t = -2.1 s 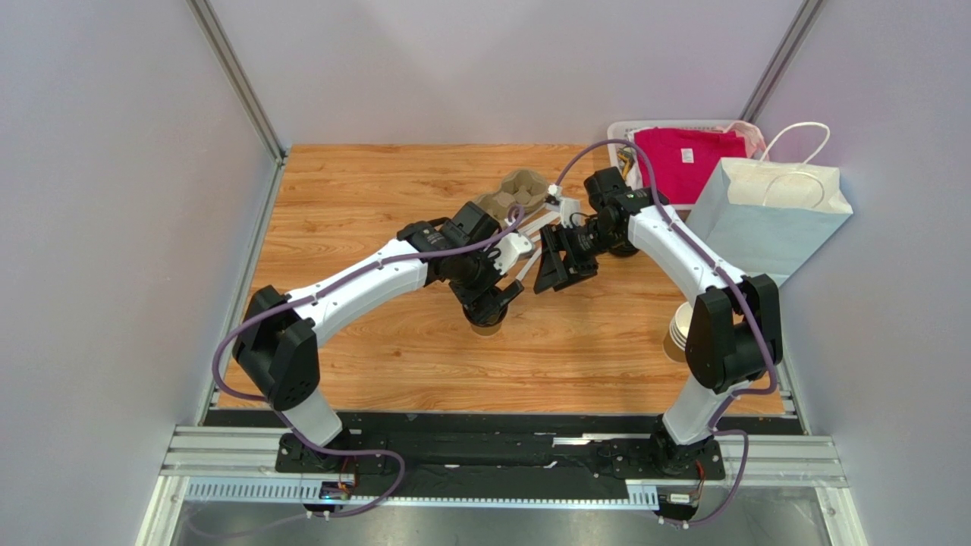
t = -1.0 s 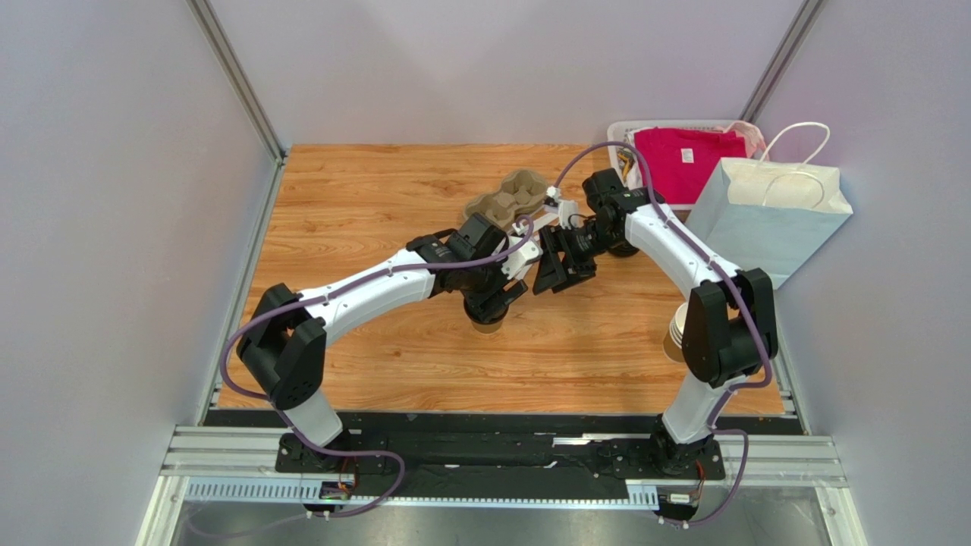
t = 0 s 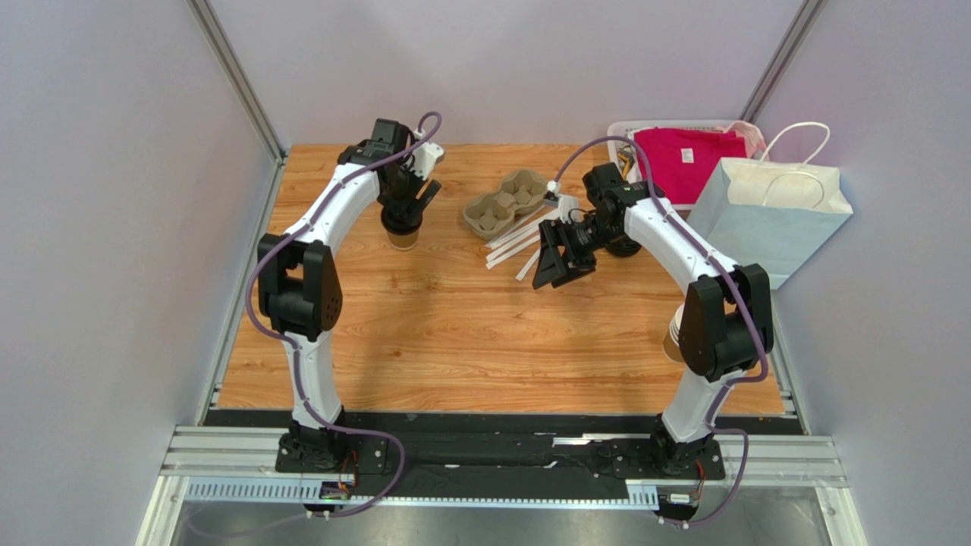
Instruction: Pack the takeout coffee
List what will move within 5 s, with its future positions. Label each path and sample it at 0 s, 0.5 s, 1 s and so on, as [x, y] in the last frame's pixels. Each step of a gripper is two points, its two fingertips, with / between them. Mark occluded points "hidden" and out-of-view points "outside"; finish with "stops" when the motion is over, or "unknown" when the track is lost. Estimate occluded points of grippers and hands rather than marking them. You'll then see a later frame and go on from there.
robot's left gripper: [395, 204]/[419, 221] [394, 208]/[419, 224] [392, 208]/[422, 227] [391, 169]/[423, 189] [479, 167]/[493, 180] [499, 204]/[512, 213] [509, 204]/[519, 211] [514, 210]/[519, 214] [514, 210]/[519, 213] [518, 210]/[518, 210] [517, 185]/[517, 185]
robot's right gripper: [535, 286]/[552, 285] [535, 285]/[552, 285] [535, 285]/[552, 284] [540, 281]/[557, 281] [561, 260]/[579, 262] stops

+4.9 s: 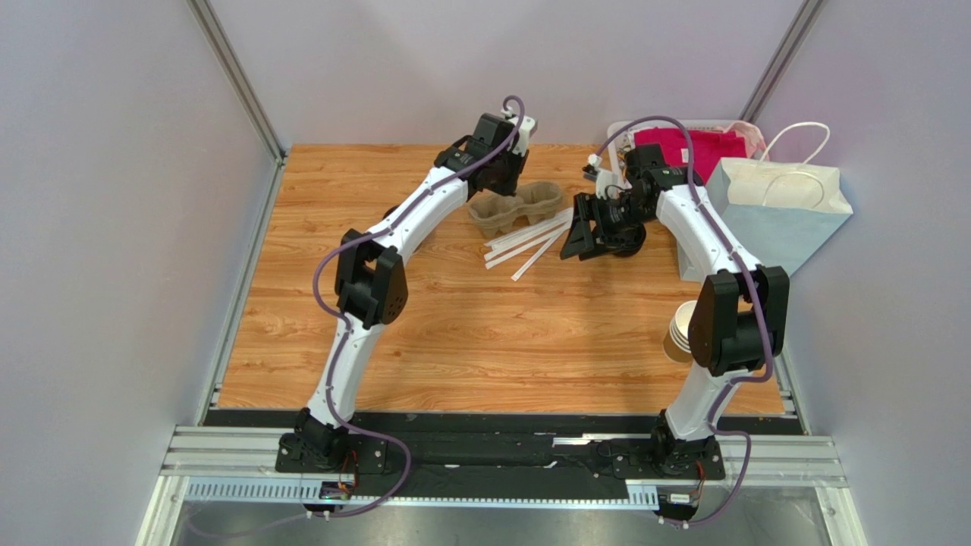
brown pulp cup carrier: [516, 208] [520, 218] [520, 218] [520, 218] [515, 213] [504, 203] [500, 200] [498, 199] [499, 195] [503, 187] [496, 188]
brown pulp cup carrier: [516, 211] [520, 221] [520, 221] [520, 221] [515, 216] [504, 207] [500, 205] [498, 204] [501, 200] stops
robot's left gripper: [517, 188]/[517, 188] [523, 196]/[527, 198] [527, 216]/[534, 220] [521, 223]/[528, 227] [522, 223]/[522, 223] [502, 203]/[502, 203] [503, 205]/[503, 205] [502, 203]/[502, 203] [504, 196]/[504, 196] [503, 187]/[503, 187] [497, 188]/[497, 188]
robot's right gripper: [562, 256]/[579, 257] [562, 236]/[580, 237] [563, 225]/[581, 225] [563, 225]/[581, 225] [560, 226]/[578, 228] [548, 210]/[566, 213] [531, 203]/[546, 208] [524, 206]/[543, 212] [521, 212]/[541, 217] [518, 212]/[537, 218] [528, 201]/[543, 211]

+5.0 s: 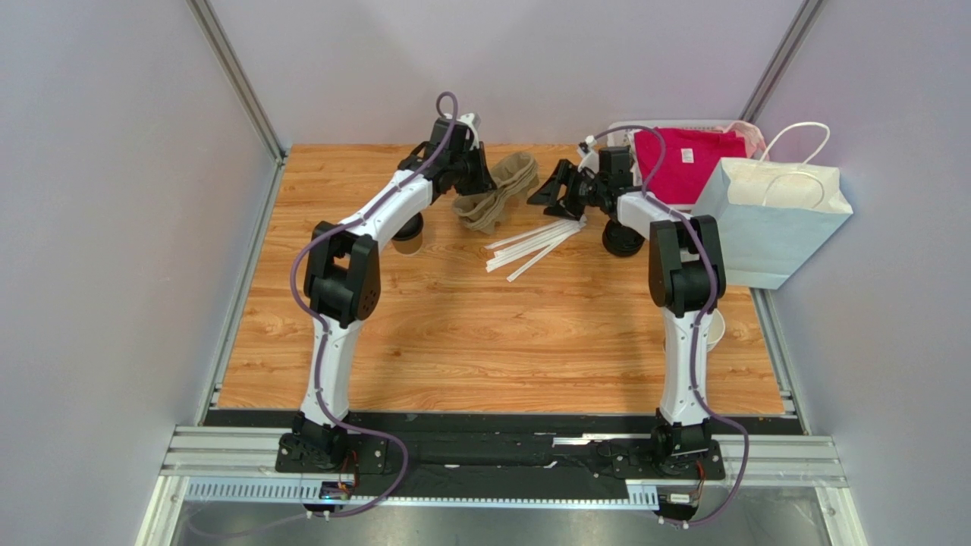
brown pulp cup carrier: [496, 188] [495, 188] [494, 188] [495, 187] [481, 149] [345, 184] [332, 265] [332, 282] stops
robot's left gripper: [497, 188]/[497, 188] [499, 190]/[499, 190] [497, 189]/[497, 189] [498, 189]/[498, 189] [483, 154]/[483, 154] [336, 188]/[336, 188] [333, 270]/[333, 270] [320, 274]/[350, 279] [311, 233]/[349, 244] [317, 238]/[354, 249] [321, 239]/[357, 249]
robot's right gripper: [528, 201]/[543, 211] [521, 184]/[531, 197] [520, 187]/[531, 200] [522, 189]/[535, 203] [525, 187]/[539, 200] [538, 178]/[557, 184] [596, 180]/[622, 178] [708, 137]/[758, 130] [730, 178]/[775, 173] [728, 188]/[768, 185] [686, 176]/[725, 164]

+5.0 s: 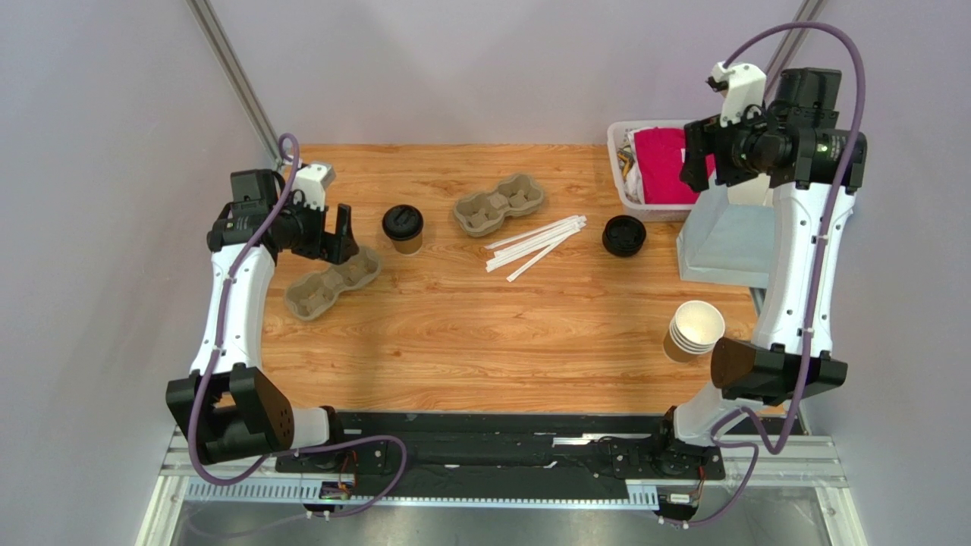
light blue paper bag: [766, 220] [766, 220] [766, 220] [747, 207] [662, 185] [548, 231] [529, 279] stops
robot's left gripper: [321, 239]/[357, 250] [327, 233]/[363, 241] [333, 228]/[367, 234] [335, 227]/[368, 232] [331, 221]/[366, 225] [328, 223]/[364, 227] [326, 224]/[363, 228] [329, 226]/[365, 230] [332, 235]/[367, 239] [318, 251]/[357, 250] [287, 283]/[318, 264]
robot's right gripper: [687, 177]/[726, 164] [695, 185]/[734, 174] [713, 192]/[740, 186] [724, 187]/[724, 187] [669, 137]/[669, 137] [546, 262]/[546, 262] [523, 326]/[524, 275] [558, 186]/[587, 139] [546, 191]/[562, 159] [541, 214]/[550, 192] [545, 206]/[545, 206]

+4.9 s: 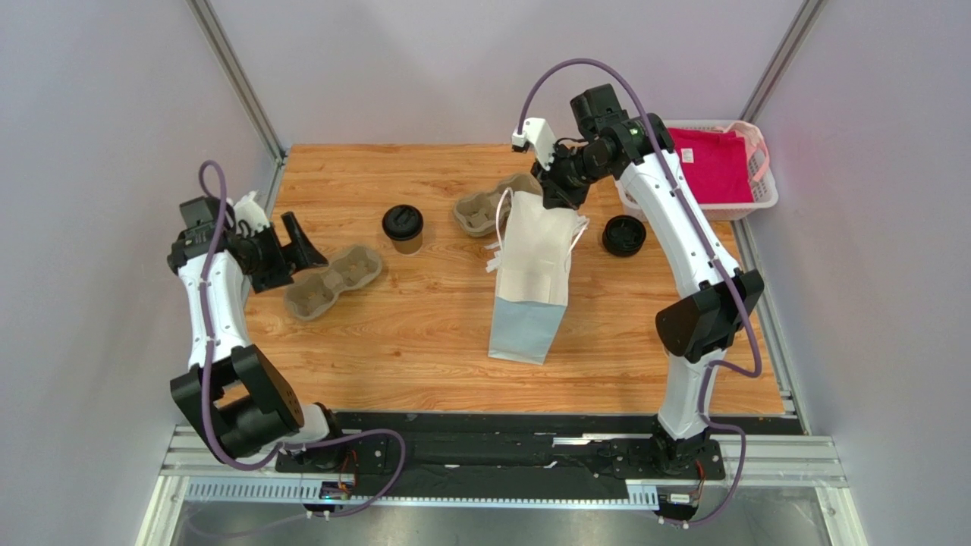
brown pulp cup carrier: [332, 282] [332, 282] [332, 282] [337, 279] [312, 212] [405, 146] [461, 196] [485, 220] [499, 235] [502, 258] [496, 273]
light blue paper bag: [532, 276] [525, 276] [523, 273] [519, 269] [519, 274] [510, 283] [512, 282] [507, 282] [508, 282] [509, 289] [492, 303]
robot's left gripper: [293, 279]/[325, 262] [285, 314]/[311, 290] [293, 322]/[309, 301] [303, 303]/[303, 303] [263, 225]/[263, 225] [334, 119]/[334, 119] [409, 170]/[409, 170] [459, 195]/[459, 195] [492, 216]/[492, 216] [496, 232]/[496, 232] [492, 250]/[492, 250]
robot's right gripper: [546, 206]/[546, 206] [547, 206]/[547, 206] [548, 207]/[548, 207] [549, 205]/[549, 205] [550, 212]/[550, 212] [547, 225]/[547, 225] [541, 219]/[541, 219] [539, 220]/[539, 220] [537, 220]/[537, 220] [533, 222]/[533, 222] [524, 242]/[524, 242]

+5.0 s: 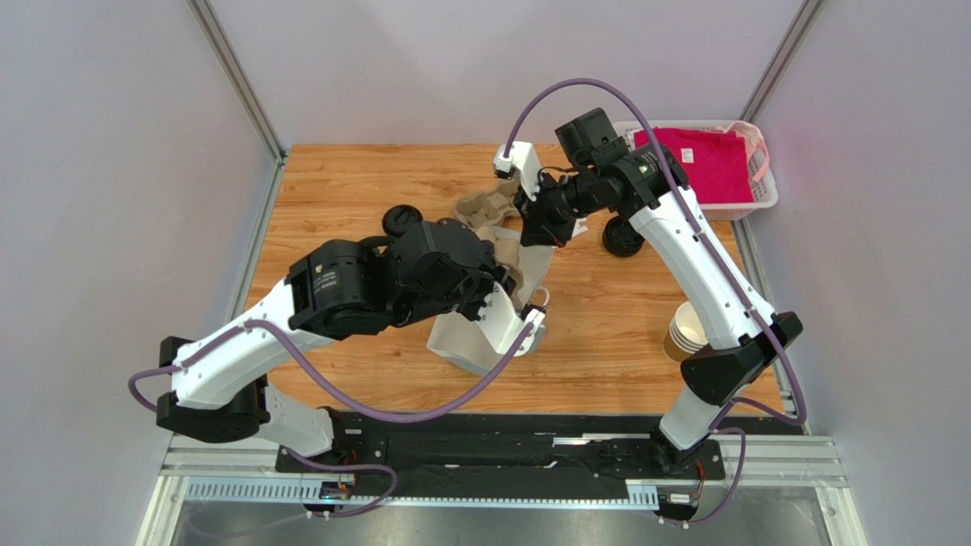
brown pulp cup carrier: [496, 273] [481, 323] [481, 347] [469, 360] [468, 365] [469, 362] [470, 357] [470, 354] [467, 361] [467, 359] [470, 352]
light blue paper bag: [492, 303] [483, 315] [485, 326] [474, 336] [471, 341] [473, 341] [475, 337] [476, 331] [473, 338] stops
robot's left gripper: [491, 249]/[491, 249] [493, 283]/[493, 283] [495, 305]/[495, 305] [479, 327]/[479, 327] [482, 326]/[482, 326] [476, 324]/[476, 324] [476, 314]/[469, 333] [477, 304]/[468, 332] [491, 279]/[484, 313] [492, 274]/[488, 304] [488, 251]/[489, 297]
robot's right gripper: [524, 242]/[524, 242] [513, 251]/[513, 251] [505, 258]/[505, 258] [505, 264]/[505, 264] [503, 269]/[503, 269] [504, 266]/[504, 266] [504, 263]/[504, 263] [501, 257]/[501, 257] [494, 266]/[494, 266] stops

